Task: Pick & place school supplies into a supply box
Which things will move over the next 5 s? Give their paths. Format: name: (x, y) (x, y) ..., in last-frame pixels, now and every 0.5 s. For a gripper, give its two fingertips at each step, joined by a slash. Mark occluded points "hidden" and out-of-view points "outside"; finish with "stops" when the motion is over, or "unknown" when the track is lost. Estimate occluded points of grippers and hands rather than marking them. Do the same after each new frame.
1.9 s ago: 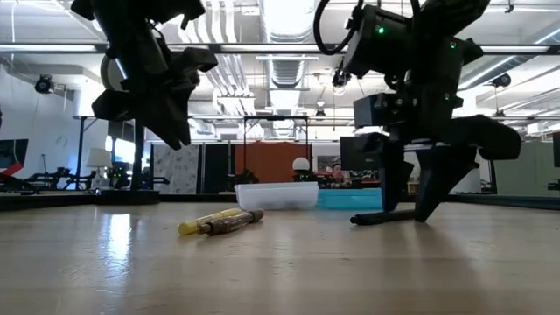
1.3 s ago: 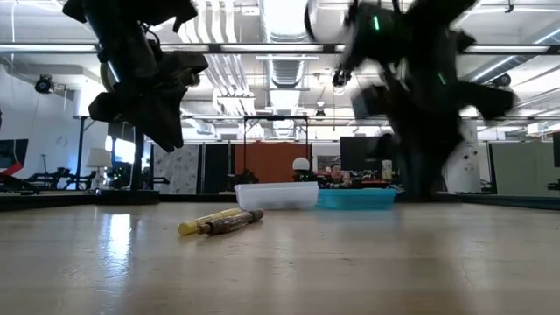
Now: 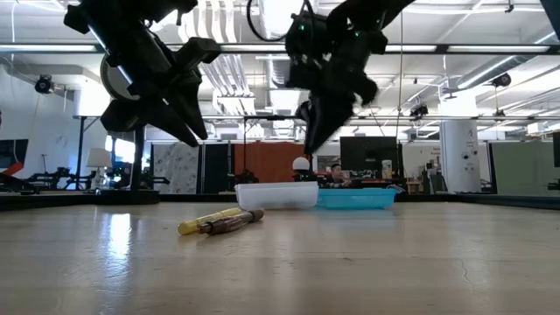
orange pencil: hidden hidden hidden (256, 218) (262, 217) (265, 210) (269, 204) (271, 199) stops
brown pen: (232, 222) (232, 222) (234, 222) (243, 221) stops
robot's left gripper: (200, 143)/(207, 138) (181, 161)/(188, 156) (174, 160)/(181, 154) (175, 159)/(182, 154) (177, 158)/(184, 153) (178, 157)/(185, 152) (179, 156)/(186, 152) (201, 140)/(207, 133) (215, 133)/(226, 119) (241, 169)/(255, 160) (248, 197)/(263, 190)
robot's right gripper: (311, 150)/(306, 152) (264, 159)/(264, 159) (247, 200)/(247, 200) (309, 199)/(309, 199) (315, 188)/(315, 188) (316, 199)/(316, 199) (314, 207)/(314, 207) stops

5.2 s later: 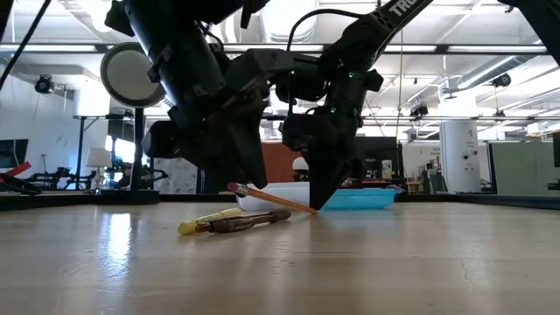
orange pencil: (271, 199) (271, 199) (266, 200) (261, 195) (256, 161) (254, 137) (259, 171) hidden hidden hidden hidden
yellow pen: (210, 220) (210, 220) (210, 220) (209, 220) (209, 219) (213, 219) (213, 219) (213, 219) (213, 219) (213, 219) (197, 217)
robot's left gripper: (251, 196)/(265, 190) (256, 199)/(265, 195) (247, 218)/(255, 215) (243, 218)/(244, 218) (255, 153)/(256, 152) (271, 157)/(272, 157) (271, 187)/(273, 185) (258, 163)/(265, 159) (204, 140)/(210, 135) (157, 135)/(162, 127) (155, 131)/(159, 123)
robot's right gripper: (316, 210)/(316, 210) (316, 210)/(316, 210) (314, 210)/(314, 210) (314, 206)/(314, 206) (332, 123)/(332, 124) (346, 105)/(346, 105) (358, 124)/(358, 124) (342, 124)/(342, 124) (334, 139)/(326, 142) (290, 198)/(267, 193) (293, 238)/(291, 237)

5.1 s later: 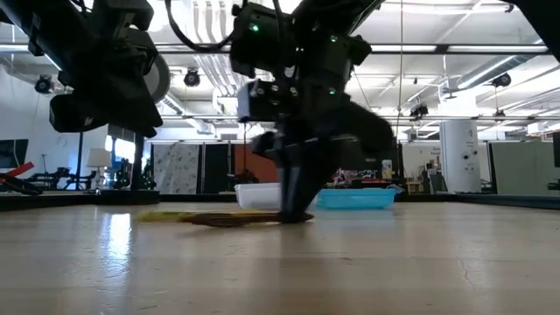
brown pen: (248, 219) (275, 181) (290, 170) hidden hidden hidden hidden hidden hidden hidden hidden
yellow pen: (193, 216) (202, 216) (207, 215) (207, 215) (207, 215) (218, 214) (275, 115) hidden hidden hidden hidden
robot's left gripper: (155, 131)/(160, 123) (164, 134)/(169, 127) (189, 145)/(192, 139) (204, 202)/(197, 206) (201, 216)/(192, 219) (202, 227)/(200, 228) (278, 117)/(279, 116) (274, 171)/(281, 166) (212, 162)/(222, 161) (253, 148)/(261, 143) (276, 169)/(283, 164)
robot's right gripper: (297, 225)/(296, 225) (283, 136)/(284, 137) (290, 165)/(302, 172) (341, 117)/(344, 123) (367, 125)/(368, 130) (371, 122)/(373, 128) (376, 93)/(384, 99) (399, 120)/(405, 122) (393, 165)/(406, 172) (396, 203)/(401, 205) (391, 203)/(396, 206)

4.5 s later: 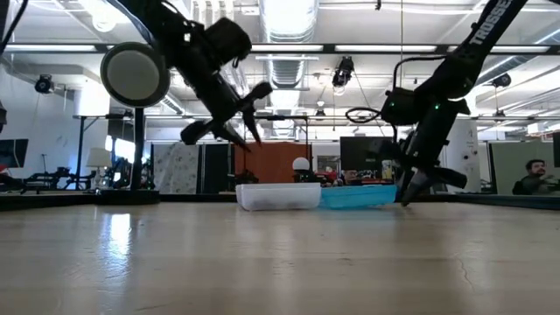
clear supply box with blue hinged lid: (317, 196) (315, 196) (313, 195) (311, 195) (296, 185) (283, 178) (267, 195) stops
robot's left gripper: (253, 148)/(261, 143) (276, 169)/(283, 164) (286, 182)/(294, 179) (284, 197)/(292, 194) (283, 197)/(291, 194) (289, 176)/(297, 173) (264, 149)/(271, 147) (202, 177)/(210, 177) (158, 186)/(167, 186) (169, 203)/(178, 203) (179, 201)/(188, 200)
robot's right gripper: (396, 203)/(401, 205) (391, 203)/(396, 206) (383, 204)/(388, 207) (372, 196)/(376, 200) (347, 164)/(350, 168) (324, 139)/(327, 143) (317, 139)/(320, 143) (366, 188)/(370, 190) (357, 188)/(361, 190) (349, 203)/(353, 205) (335, 201)/(339, 204)

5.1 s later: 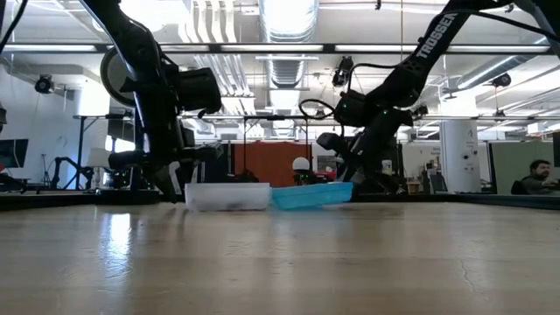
clear supply box with blue hinged lid: (269, 196) (268, 190) (264, 180) (261, 171) (272, 177) (272, 189) (270, 190) (273, 190) (276, 190) stops
robot's left gripper: (179, 201)/(188, 200) (179, 200)/(188, 200) (183, 199)/(192, 198) (194, 195)/(203, 193) (221, 188)/(230, 184) (214, 183)/(222, 180) (219, 184)/(228, 180) (234, 194)/(242, 190) (221, 201)/(229, 198) (219, 101)/(225, 95) (182, 37)/(183, 25)
robot's right gripper: (333, 198)/(337, 201) (325, 180)/(329, 183) (312, 157)/(315, 161) (297, 144)/(300, 148) (285, 136)/(289, 140) (279, 156)/(283, 160) (267, 166)/(271, 170) (270, 166)/(274, 170) (272, 142)/(275, 146) (312, 23)/(313, 27) (374, 15)/(374, 20)

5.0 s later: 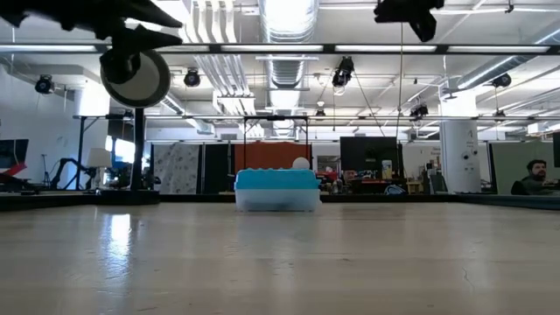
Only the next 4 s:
robot's left gripper: (182, 37)/(183, 25) (160, 63)/(157, 51) (147, 110)/(145, 101) (144, 100)/(142, 90) (146, 81)/(144, 71) (147, 88)/(145, 78) stops
robot's right gripper: (374, 15)/(374, 20) (400, 24)/(398, 31) (418, 69)/(416, 75) (426, 112)/(425, 117) (433, 75)/(431, 81) (441, 71)/(437, 77) stops

